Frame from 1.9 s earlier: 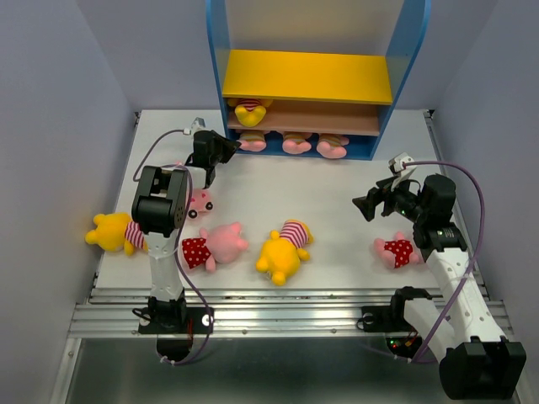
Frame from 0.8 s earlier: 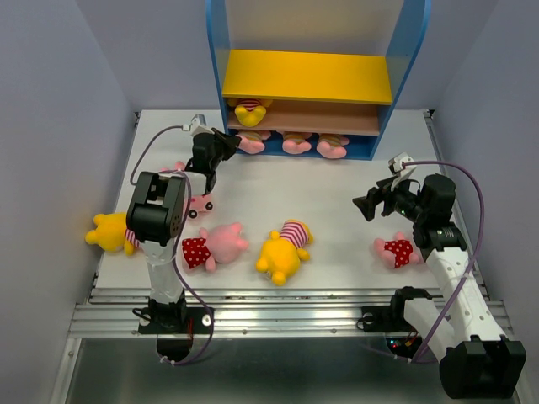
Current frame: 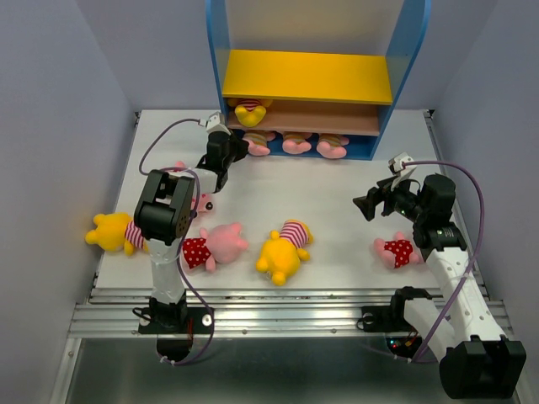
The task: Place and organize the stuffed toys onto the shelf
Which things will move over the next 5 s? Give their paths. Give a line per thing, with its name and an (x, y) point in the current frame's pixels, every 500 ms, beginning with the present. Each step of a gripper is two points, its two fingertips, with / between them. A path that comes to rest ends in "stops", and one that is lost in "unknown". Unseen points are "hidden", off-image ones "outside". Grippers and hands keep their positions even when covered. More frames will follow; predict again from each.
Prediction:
yellow plush with striped shirt: (284, 252) (284, 252) (284, 252) (284, 252) (284, 252) (284, 252) (283, 252) (284, 253) (304, 222) (323, 183) (328, 176)
robot's left gripper: (247, 143)/(247, 143) (242, 147)/(252, 142) (234, 149)/(252, 140) (230, 148)/(249, 140) (214, 133)/(238, 132) (187, 172)/(216, 177) (175, 178)/(206, 181) (163, 178)/(195, 178) (187, 175)/(217, 187) (254, 191)/(266, 212) (299, 194)/(311, 211)
robot's right gripper: (353, 198)/(375, 182) (353, 198)/(375, 182) (353, 198)/(375, 182) (353, 198)/(375, 182) (345, 215)/(361, 194) (333, 242)/(331, 215) (301, 257)/(286, 230) (287, 269)/(274, 247) (285, 239)/(284, 237) (326, 171)/(327, 169) (333, 156)/(333, 156)

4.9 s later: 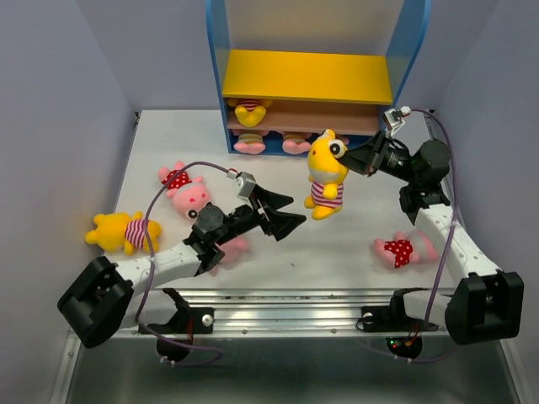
yellow plush with striped shirt: (327, 174) (333, 183) (333, 187) (333, 190) (335, 190) (336, 189) (335, 187) (319, 172) (305, 162) (289, 161) (293, 139)
robot's left gripper: (293, 198)/(305, 215) (312, 196)/(322, 213) (321, 215)/(327, 225) (322, 216)/(326, 224) (327, 217)/(331, 225) (324, 210)/(325, 222) (325, 216)/(325, 216) (305, 202)/(305, 203) (297, 197)/(298, 197) (282, 191)/(283, 191) (288, 159)/(290, 159)
robot's right gripper: (331, 156)/(331, 156) (338, 164)/(337, 164) (339, 170)/(338, 170) (340, 171)/(339, 170) (342, 173)/(341, 173) (344, 171)/(343, 171) (344, 171)/(343, 170) (339, 174)/(338, 171) (339, 189)/(337, 179) (335, 184)/(342, 169) (334, 210)/(346, 190)

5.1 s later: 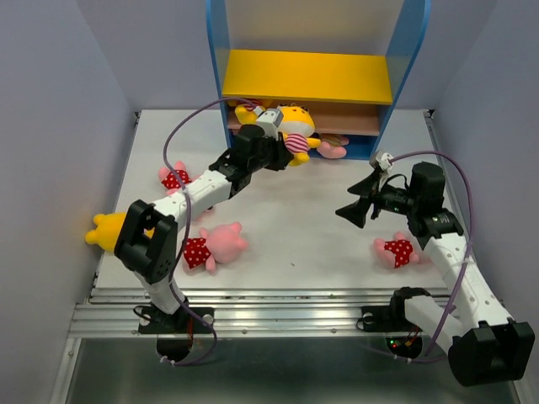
yellow plush with striped shirt: (296, 134) (304, 123) (301, 117) (297, 111) (298, 108) stops
robot's left gripper: (291, 156)/(293, 156) (301, 140)/(303, 141) (299, 132)/(301, 132) (292, 126)/(293, 126) (292, 123)/(294, 123) (289, 120)/(302, 120) (285, 118)/(305, 119) (281, 121)/(298, 121) (283, 121)/(294, 120) (283, 113)/(294, 112) (285, 115)/(295, 114)

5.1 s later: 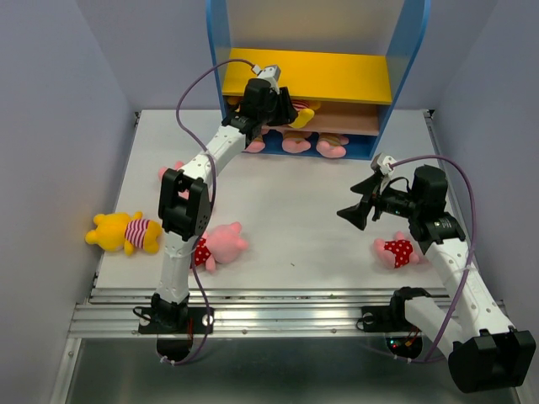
robot's left gripper: (284, 115)/(297, 114) (284, 114)/(301, 113) (276, 122)/(296, 120) (275, 116)/(295, 115) (276, 118)/(293, 117) (280, 113)/(289, 113) (279, 116)/(291, 116) (284, 116)/(284, 116) (284, 115)/(284, 115) (287, 117)/(287, 117) (287, 111)/(287, 111)

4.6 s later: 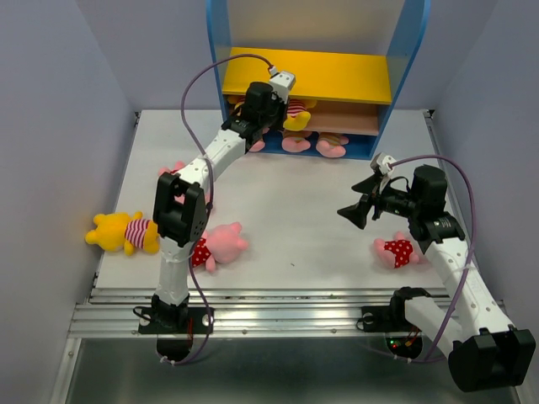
robot's left gripper: (287, 117)/(287, 117) (287, 109)/(287, 109) (286, 111)/(286, 111) (279, 108)/(291, 113) (272, 114)/(295, 125) (267, 102)/(293, 115) (181, 160)/(205, 146) (145, 225)/(158, 201) (141, 227)/(149, 209) (139, 231)/(148, 210) (131, 236)/(142, 211)

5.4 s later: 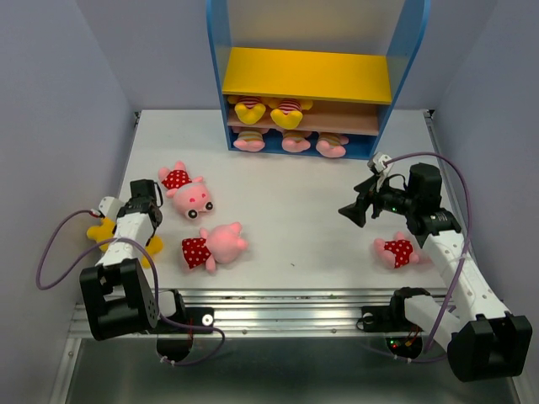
yellow plush with striped shirt: (125, 239) (138, 232) (197, 227) (255, 222) (297, 227) (311, 233) (318, 237) (328, 242) (333, 240) (335, 243) (337, 247)
robot's left gripper: (141, 240)/(146, 227) (154, 224)/(154, 224) (176, 189)/(176, 189) (246, 201)/(246, 201) (289, 225)/(289, 225) (303, 224)/(303, 224) (301, 220)/(305, 223) (275, 197)/(292, 218) (295, 235)/(307, 266) (306, 232)/(315, 262) (313, 250)/(313, 250)
robot's right gripper: (338, 209)/(353, 188) (338, 209)/(353, 188) (338, 209)/(353, 188) (337, 234)/(340, 206) (337, 234)/(334, 199) (327, 243)/(321, 215) (326, 231)/(325, 226) (341, 241)/(341, 236) (350, 238)/(349, 234) (348, 244)/(348, 240) (347, 247)/(347, 243)

